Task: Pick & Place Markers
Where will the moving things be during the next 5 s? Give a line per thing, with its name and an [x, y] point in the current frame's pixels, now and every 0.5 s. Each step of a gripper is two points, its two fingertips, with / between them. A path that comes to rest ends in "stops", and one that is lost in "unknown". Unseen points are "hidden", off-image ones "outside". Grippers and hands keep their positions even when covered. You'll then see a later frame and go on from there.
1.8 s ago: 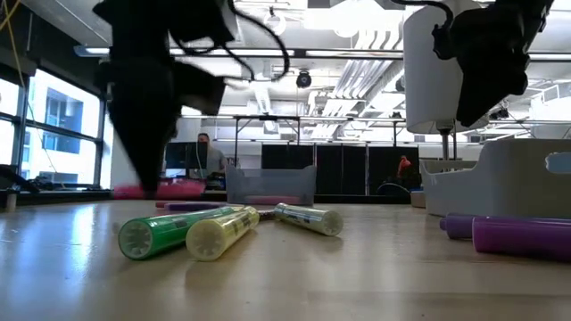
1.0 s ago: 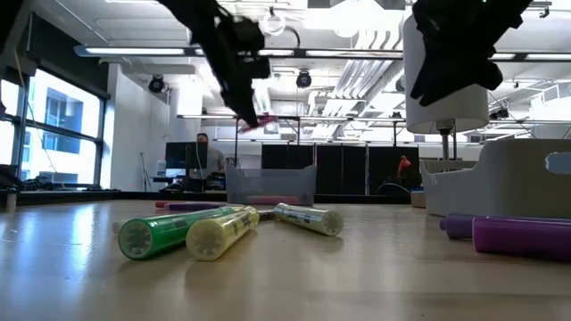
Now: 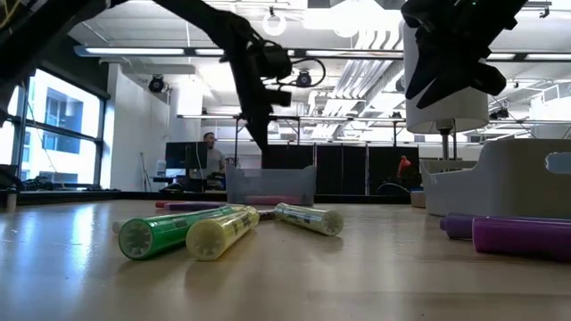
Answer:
magenta marker: [549, 240] [549, 240] [549, 240] [549, 240] [549, 240] [549, 240] [562, 243] [536, 219] [437, 123] hidden hidden
robot's left gripper: [265, 148]/[266, 150] [278, 127]/[279, 125] [247, 157]/[247, 157] [151, 141]/[151, 141] [129, 117]/[129, 117] [122, 121]/[122, 121] [120, 119]/[120, 119] [122, 118]/[122, 118] [174, 73]/[161, 53] outside outside
robot's right gripper: [407, 100]/[417, 107] [412, 100]/[419, 108] [411, 100]/[416, 106] [385, 68]/[386, 69] [364, 51]/[365, 51] [509, 120]/[498, 130] outside [560, 271]/[551, 269] [307, 50]/[314, 59] outside outside

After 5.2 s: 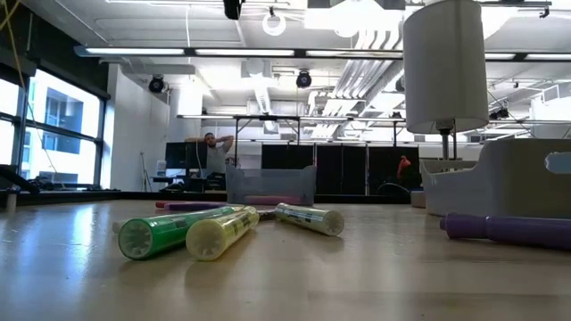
pale yellow highlighter: [309, 218] [309, 218] [309, 218] [309, 218] [309, 218] [309, 218] [309, 218] [309, 218] [309, 218] [321, 218] [328, 191]
robot's left gripper: outside outside [219, 22]/[222, 11] outside outside outside outside outside [62, 43]/[52, 21] [97, 99]/[88, 83] [102, 92]/[93, 74]
robot's right gripper: outside outside outside outside outside outside outside outside [239, 53]/[256, 63] [295, 186]/[316, 183] [322, 254]/[335, 251]

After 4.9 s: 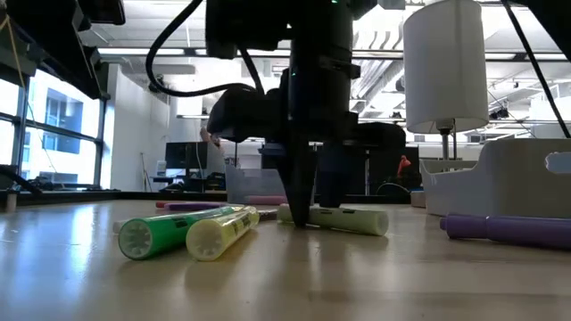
pale yellow highlighter: [333, 218] [310, 81] hidden hidden hidden hidden hidden hidden hidden hidden hidden
robot's left gripper: [99, 95]/[89, 78] [143, 58]/[134, 32] outside outside outside outside outside outside outside outside [147, 75]/[147, 74]
robot's right gripper: [317, 250]/[337, 245] [295, 146]/[302, 146] outside outside outside outside outside outside outside outside [263, 32]/[271, 40]

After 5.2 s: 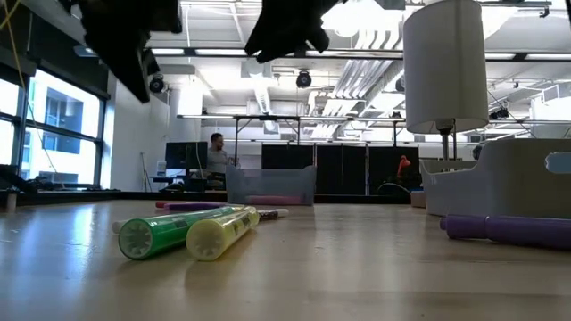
pink-capped marker: [196, 204] [196, 204] [196, 204] [205, 205] [248, 202] [354, 115] [461, 115] [517, 146] hidden hidden hidden
dark purple marker: [196, 207] [196, 207] [196, 207] [194, 208] [194, 208] [194, 208] [194, 208] [194, 208] [194, 208] [195, 208] [215, 179]
robot's left gripper: [148, 100]/[148, 100] [143, 95]/[143, 95] [137, 84]/[137, 84] [137, 84]/[137, 84] [138, 84]/[138, 84] [145, 86]/[145, 86] [173, 102]/[171, 94] [204, 131]/[204, 125] [209, 183]/[207, 182] [197, 219]/[196, 220] [199, 204]/[200, 204]
robot's right gripper: [248, 50]/[258, 57] [240, 124]/[250, 125] [233, 183]/[239, 182] [238, 222]/[241, 219] [267, 198]/[268, 198] [344, 96]/[345, 96] [489, 111]/[490, 111] [539, 141]/[550, 143] [544, 136]/[555, 139] [556, 132]/[564, 135] [542, 128]/[547, 131]

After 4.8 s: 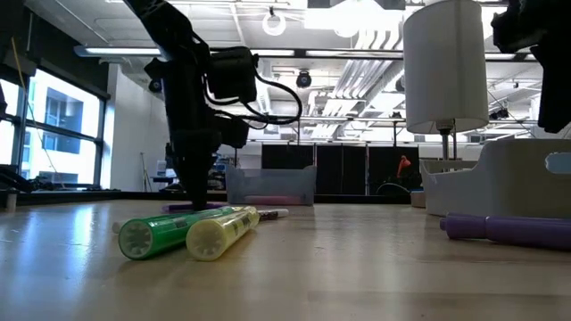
dark purple marker: [195, 208] [245, 136] [255, 162] [264, 188] [268, 199] stops
robot's left gripper: [197, 220]/[197, 220] [250, 141]/[251, 140] [269, 161]/[271, 161] [273, 149]/[278, 148] [300, 95]/[300, 94] [213, 143]/[213, 143] [128, 132]/[128, 132] [126, 133]/[126, 133] [125, 133]/[125, 133] [124, 133]/[124, 133] [128, 129]/[128, 129]
robot's right gripper: [544, 128]/[550, 132] [531, 128]/[535, 130] [497, 119]/[508, 123] [489, 118]/[500, 122] [487, 111]/[490, 113] [473, 85]/[473, 85] [507, 58]/[507, 58] outside outside outside outside

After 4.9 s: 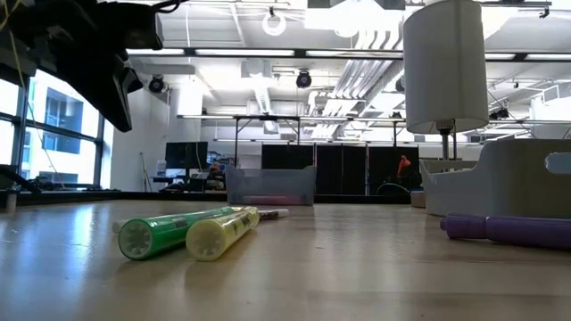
blue pen: hidden [517, 99] [512, 130] hidden hidden hidden hidden hidden hidden hidden hidden
robot's left gripper: [128, 129]/[128, 129] [132, 127]/[132, 127] [128, 126]/[128, 126] [134, 122]/[134, 122] [137, 120]/[137, 120] [149, 111]/[149, 111] [159, 107]/[159, 107] [159, 107]/[159, 107] [158, 107]/[158, 107] [157, 107]/[157, 107] [195, 78]/[195, 78]
robot's right gripper: outside [522, 59]/[525, 59] [504, 150]/[507, 150] [498, 165]/[510, 165] [545, 91]/[546, 92] outside outside outside outside outside outside

